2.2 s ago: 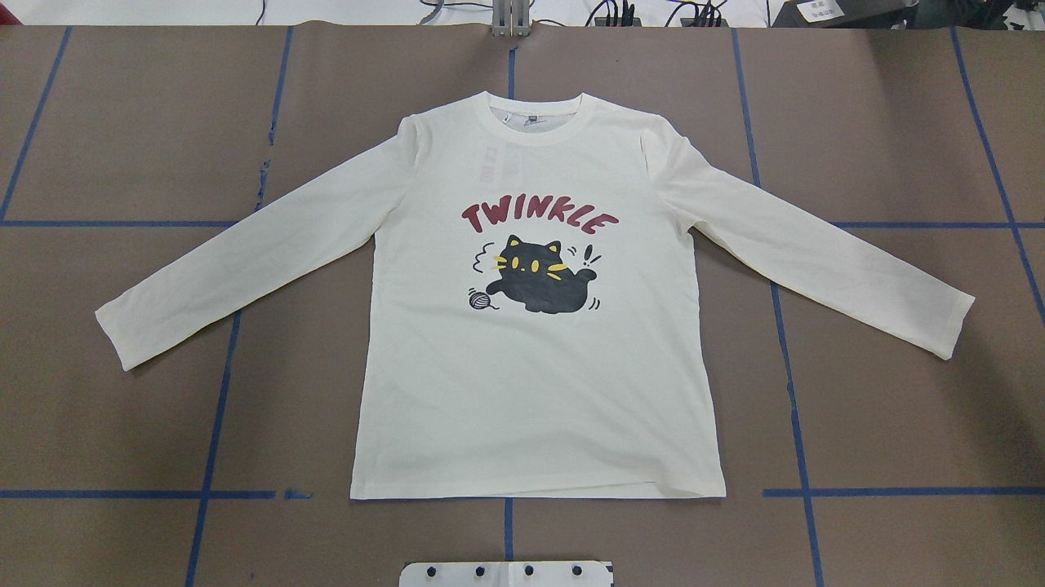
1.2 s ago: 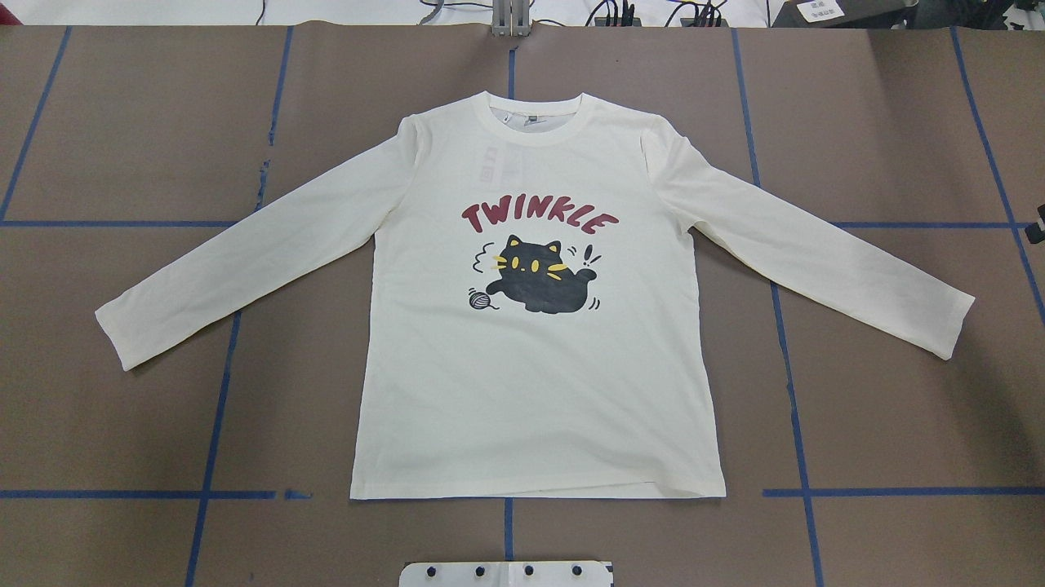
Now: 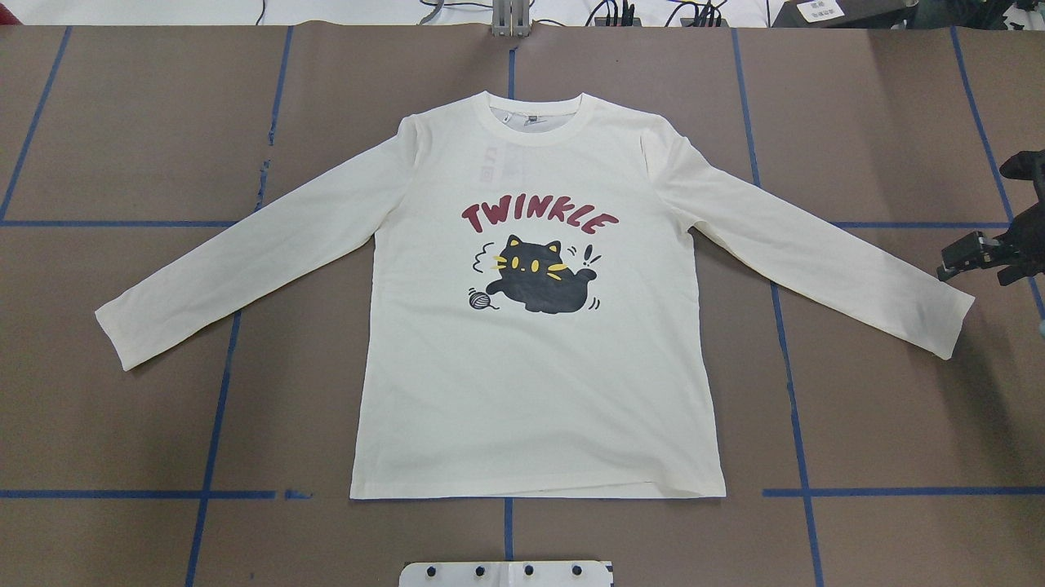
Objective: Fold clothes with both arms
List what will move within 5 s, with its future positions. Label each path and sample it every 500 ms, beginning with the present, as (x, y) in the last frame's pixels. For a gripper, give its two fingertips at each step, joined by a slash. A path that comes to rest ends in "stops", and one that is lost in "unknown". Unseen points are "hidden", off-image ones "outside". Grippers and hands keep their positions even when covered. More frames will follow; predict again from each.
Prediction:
white long-sleeve cat shirt: (536, 290) (536, 290) (536, 290) (536, 290) (536, 290) (535, 290) (525, 290) (512, 293) (500, 297) stops
robot's left gripper: outside outside outside outside outside outside outside outside outside outside outside/(8, 270)
robot's right gripper: (939, 277)/(996, 281) (948, 286)/(997, 293) (948, 288)/(997, 295) (944, 291)/(990, 298) (953, 297)/(974, 300) (951, 299)/(952, 299) (815, 249)/(815, 249) (529, 185)/(529, 185) (363, 217)/(364, 217) (301, 238)/(319, 247) (399, 194)/(454, 233)

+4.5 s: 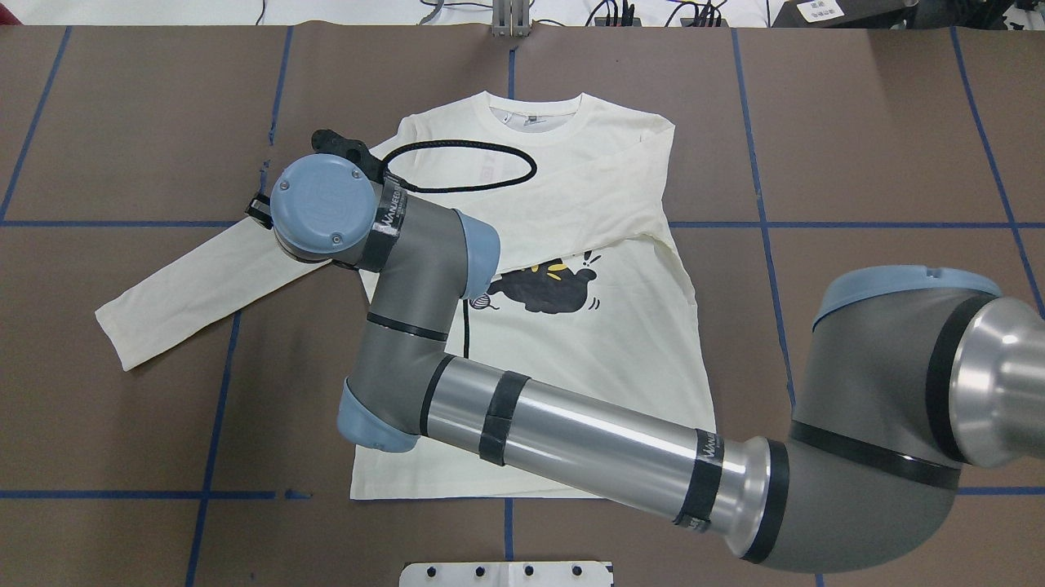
white long-sleeve cat shirt: (500, 297) (500, 297) (500, 297) (500, 297) (500, 297) (500, 297) (500, 297) (503, 297) (518, 297) (525, 299) (532, 301)
robot's left gripper: outside outside/(17, 274) (33, 308)/(83, 300) (60, 311)/(104, 306) (70, 306)/(114, 302) (83, 313)/(125, 311) (103, 318)/(125, 317) (143, 315)/(145, 314) (302, 241)/(304, 240) (551, 205)/(553, 204) (677, 263)/(679, 262)
robot's right gripper: (297, 235)/(321, 247) (419, 188)/(475, 229) (582, 149)/(633, 193) (609, 153)/(660, 195) (611, 154)/(661, 196) (610, 155)/(661, 197) (609, 155)/(660, 197) (612, 158)/(663, 200) (690, 152)/(742, 189) (819, 148)/(873, 179) (838, 149)/(892, 180)

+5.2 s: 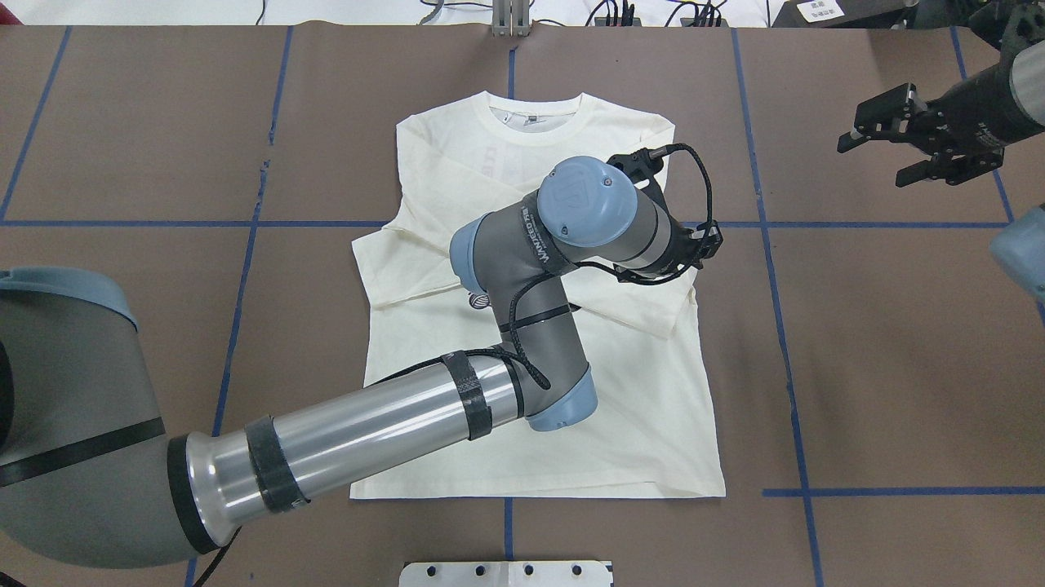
robot's left gripper: (685, 267)/(693, 264) (613, 298)/(667, 268) (458, 302)/(512, 280) (430, 294)/(483, 273) (426, 295)/(479, 274) (424, 298)/(477, 277) (423, 299)/(475, 279) (418, 303)/(470, 282) (387, 375)/(440, 349) (342, 491)/(393, 466) (336, 512)/(382, 489)
robot's right gripper: (838, 149)/(891, 180) (765, 189)/(819, 224) (664, 334)/(717, 370) (673, 420)/(726, 455) (681, 471)/(736, 506) (690, 476)/(739, 507) (698, 475)/(729, 495) (711, 481)/(713, 482) stops

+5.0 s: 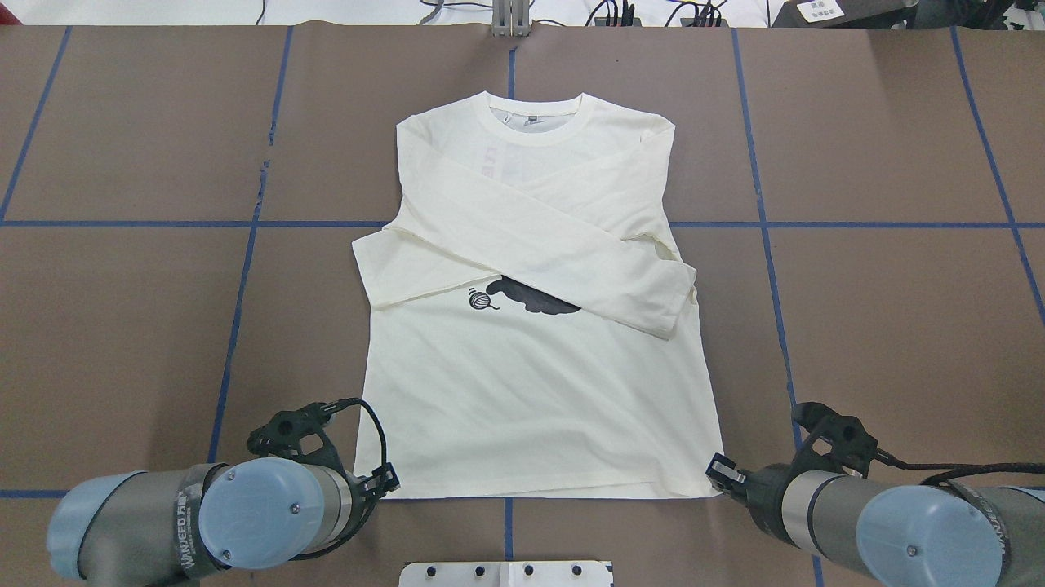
white long-sleeve cat shirt: (536, 302) (536, 302) (536, 302) (536, 302) (536, 302) (536, 302) (536, 304) (536, 308) (536, 323) (536, 338) (537, 305)
robot's left gripper: (336, 512)/(382, 489) (339, 510)/(381, 490) (340, 507)/(380, 489) (341, 505)/(379, 488) (346, 500)/(374, 489) (351, 498)/(370, 491) (360, 494)/(360, 494) (356, 499)/(357, 498) (325, 519)/(325, 518) (335, 469)/(335, 469) (358, 325)/(358, 325)
robot's right gripper: (718, 481)/(719, 482) (716, 481)/(718, 482) (715, 481)/(717, 482) (715, 481)/(716, 482) (714, 481)/(715, 482) (713, 481)/(714, 482) (711, 480)/(712, 481) (705, 487)/(706, 488) (717, 533)/(718, 534) (732, 494)/(734, 495) (700, 361)/(702, 361)

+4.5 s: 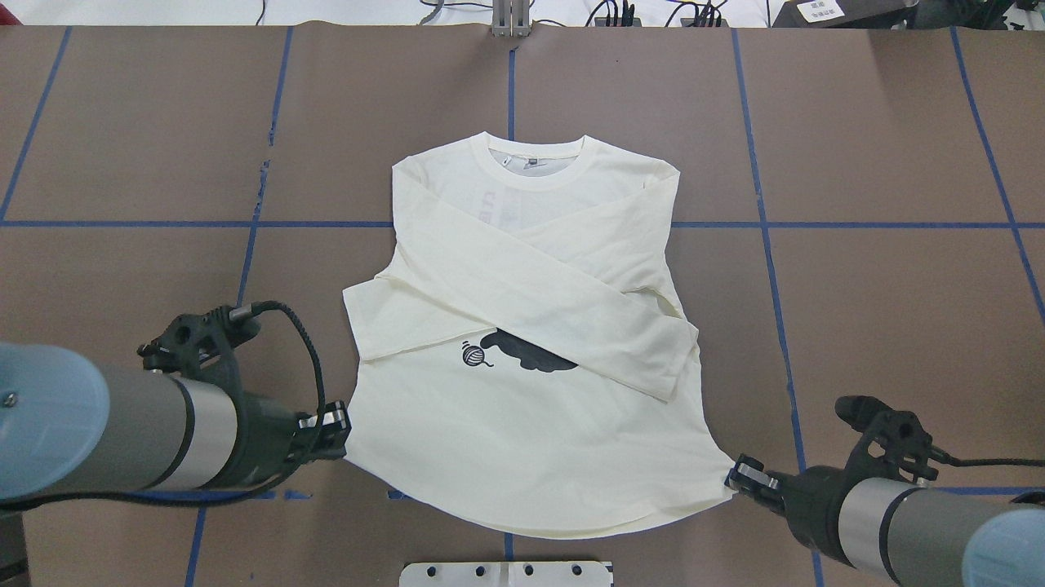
white long-sleeve cat shirt: (536, 339) (537, 302) (538, 264) (537, 242) (531, 237) stops
robot's left gripper: (338, 457)/(338, 457) (359, 314)/(359, 313) (373, 214)/(373, 214) (389, 172)/(389, 171) (383, 158)/(383, 158) (364, 160)/(372, 156) (344, 167)/(369, 156) (337, 183)/(365, 170) (337, 187)/(364, 174) (331, 192)/(359, 180) (329, 194)/(356, 182)
robot's right gripper: (730, 485)/(732, 486) (700, 348)/(701, 349) (709, 224)/(710, 225) (699, 171)/(700, 171) (687, 163)/(688, 164) (678, 160)/(681, 162) (663, 169)/(690, 182) (670, 245)/(703, 266) (677, 309)/(713, 337) (672, 313)/(706, 340) (675, 303)/(703, 326)

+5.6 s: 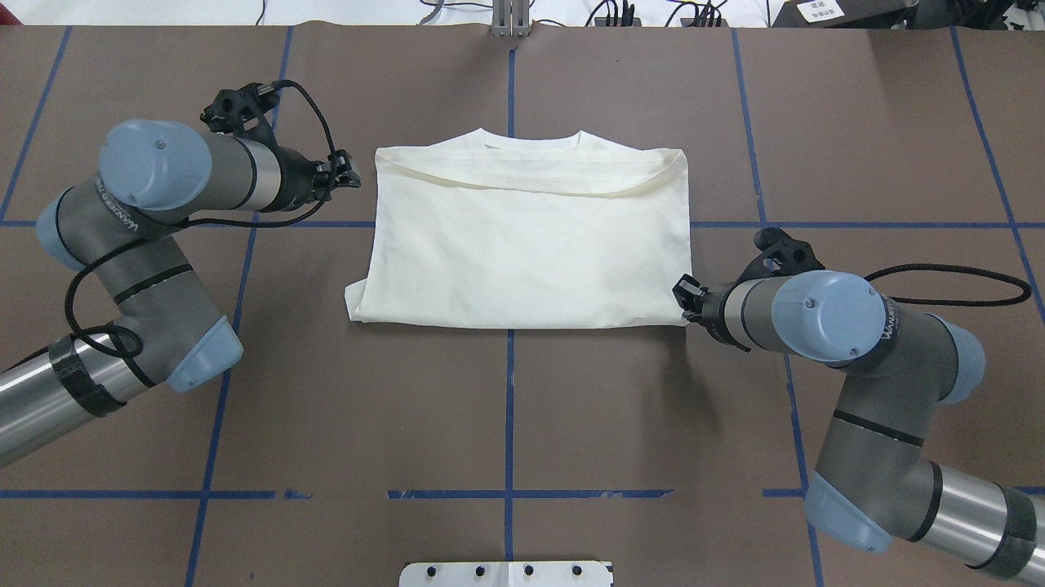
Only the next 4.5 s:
white long-sleeve cat shirt: (529, 235) (569, 290) (597, 361) (609, 396) (609, 396) (609, 396) (600, 391) (556, 358) (514, 312) (500, 285)
robot's left gripper: (331, 193)/(358, 180) (343, 192)/(370, 179) (379, 232)/(406, 214) (411, 313)/(442, 289) (404, 344)/(436, 320) (409, 365)/(437, 345) (417, 349)/(418, 348) (386, 248)/(388, 247) (414, 135)/(421, 131) (377, 173)/(398, 161)
robot's right gripper: (689, 315)/(690, 316) (704, 410)/(705, 411) (700, 573)/(702, 575) (683, 545)/(738, 583) (696, 397)/(748, 447) (699, 381)/(749, 431) (694, 379)/(745, 430) (689, 375)/(739, 425) (678, 366)/(726, 415) (611, 344)/(661, 385)

